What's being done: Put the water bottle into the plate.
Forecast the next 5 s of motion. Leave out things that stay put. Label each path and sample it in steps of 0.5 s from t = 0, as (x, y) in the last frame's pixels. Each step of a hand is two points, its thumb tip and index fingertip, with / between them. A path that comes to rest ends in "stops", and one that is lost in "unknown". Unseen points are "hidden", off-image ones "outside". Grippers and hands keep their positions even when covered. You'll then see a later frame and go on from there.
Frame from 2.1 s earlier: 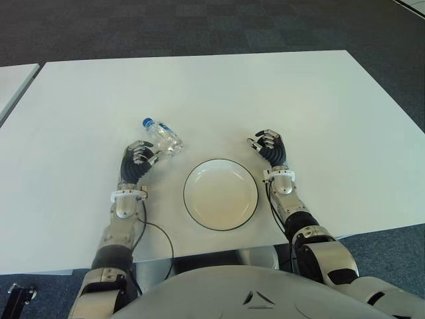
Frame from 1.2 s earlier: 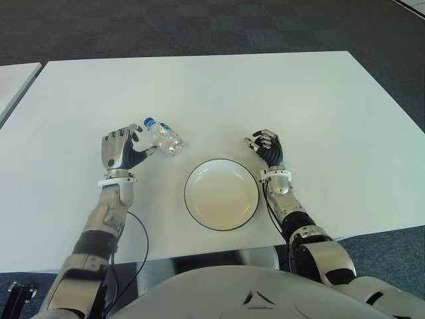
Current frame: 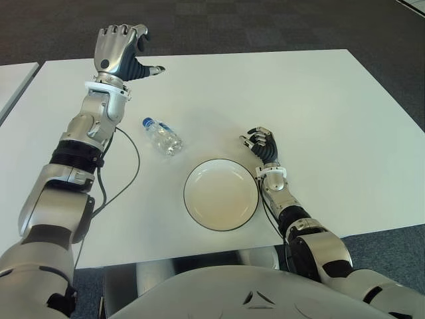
clear water bottle with blue cap: (164, 138) (164, 138) (164, 138) (164, 138) (164, 139) (164, 139) (166, 139) (172, 138) stops
left robot hand: (164, 69)/(148, 39) (160, 95)/(159, 61) (154, 126)/(163, 91) (155, 144)/(168, 109) (156, 147)/(170, 116) (157, 151)/(173, 122) (160, 153)/(176, 125) (165, 151)/(180, 123) (166, 149)/(181, 123) (166, 148)/(177, 123) (166, 148)/(173, 123)

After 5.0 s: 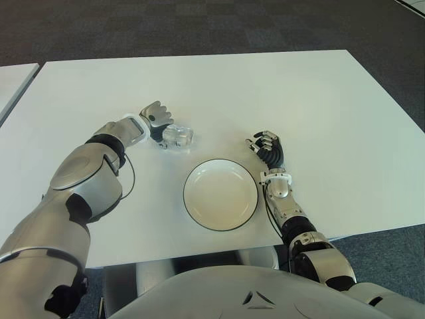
clear water bottle with blue cap: (172, 135) (171, 134) (170, 133) (169, 128) (170, 116) (174, 100) (189, 101) (214, 131) (221, 175) (222, 193) (224, 196)
left robot hand: (166, 148)/(173, 123) (165, 148)/(171, 122) (166, 147)/(170, 121) (166, 143)/(167, 117) (169, 132)/(167, 104) (175, 118)/(172, 87) (188, 119)/(189, 85) (208, 148)/(217, 113) (211, 186)/(228, 155) (210, 203)/(230, 174) (211, 205)/(233, 178)

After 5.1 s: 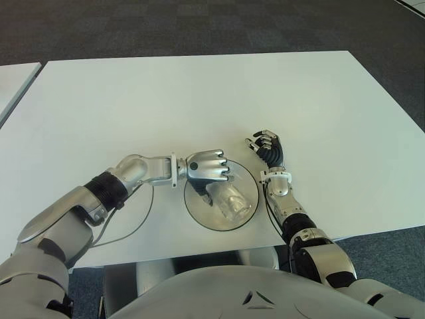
left robot hand: (212, 205)/(234, 178) (211, 203)/(238, 180) (211, 201)/(243, 182) (209, 198)/(245, 181) (208, 187)/(243, 165) (219, 144)/(244, 104) (206, 126)/(219, 89) (187, 114)/(188, 87) (171, 107)/(161, 88) (164, 122)/(147, 104) (156, 133)/(136, 117)

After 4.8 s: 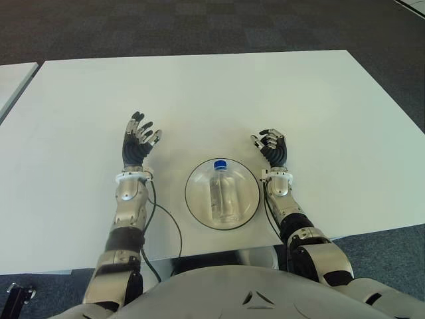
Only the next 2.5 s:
left robot hand: (160, 131)/(139, 113) (149, 136)/(133, 123) (145, 140)/(129, 130) (150, 143)/(141, 136) (153, 143)/(149, 140) (161, 145)/(158, 142)

